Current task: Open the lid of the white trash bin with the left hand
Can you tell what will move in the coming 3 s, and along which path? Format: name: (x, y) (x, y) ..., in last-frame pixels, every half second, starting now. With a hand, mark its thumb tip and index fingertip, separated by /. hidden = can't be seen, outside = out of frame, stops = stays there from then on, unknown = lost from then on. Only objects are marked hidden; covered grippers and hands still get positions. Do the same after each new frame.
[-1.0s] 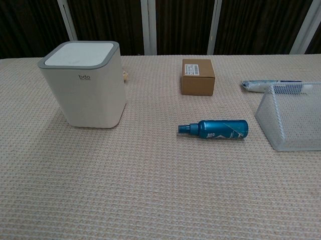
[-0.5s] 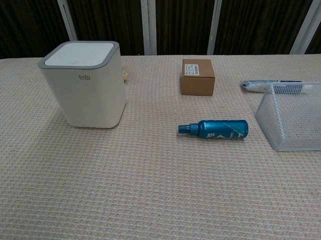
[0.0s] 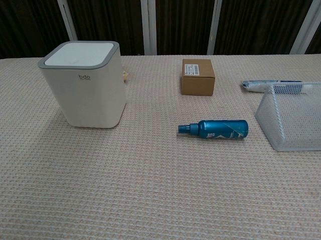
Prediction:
white trash bin: (85, 83) (85, 83) (85, 83) (86, 83) (85, 84) (85, 73) (85, 68)
left hand: outside outside (30, 60)/(59, 43) (52, 74)/(78, 58) (50, 79)/(77, 63) outside outside

